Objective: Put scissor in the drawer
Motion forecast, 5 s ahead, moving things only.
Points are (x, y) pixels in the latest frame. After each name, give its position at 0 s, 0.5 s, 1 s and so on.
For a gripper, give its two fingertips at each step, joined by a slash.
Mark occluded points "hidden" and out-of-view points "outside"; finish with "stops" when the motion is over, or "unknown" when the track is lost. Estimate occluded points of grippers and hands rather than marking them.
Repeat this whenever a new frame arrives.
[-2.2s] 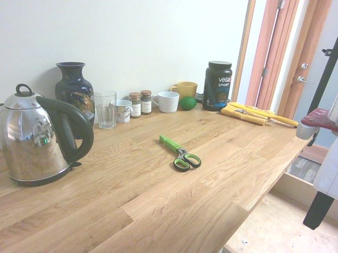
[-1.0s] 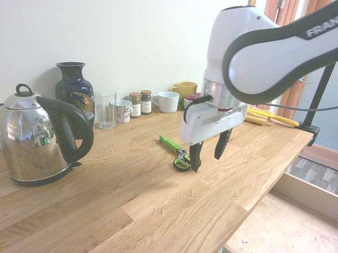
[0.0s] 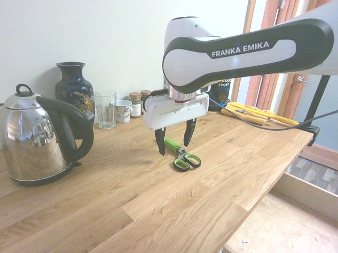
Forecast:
green and black scissors: (181, 154) (181, 154) (181, 154) (181, 154) (180, 155) (179, 156) (180, 154) (184, 142) (189, 129) (213, 121) (260, 128)
white robot gripper with black fingers: (163, 155)/(186, 146) (162, 154)/(186, 145) (165, 158)/(188, 150) (168, 161)/(190, 153) (171, 160)/(187, 154) (176, 159)/(185, 155) (178, 156)/(186, 153) (182, 143)/(190, 140) (187, 131)/(196, 127) (210, 124)/(219, 121) (255, 131)/(264, 127)

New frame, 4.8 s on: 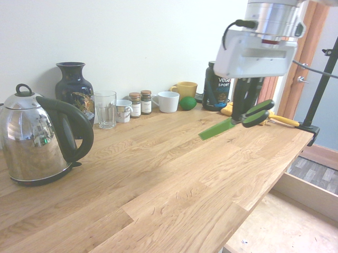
green and black scissors: (239, 120) (292, 140) (319, 170) (329, 203) (312, 228) (299, 229) (295, 230) (290, 231) (289, 235) (287, 238) (286, 241)
white robot gripper with black fingers: (235, 123)/(243, 119) (286, 144)/(294, 139) (316, 173)/(322, 166) (331, 206)/(334, 198) (309, 229)/(316, 221) (296, 228)/(303, 222) (292, 230)/(299, 223) (288, 231)/(295, 224) (285, 232)/(295, 223) (282, 232)/(296, 222) (279, 233)/(297, 221)

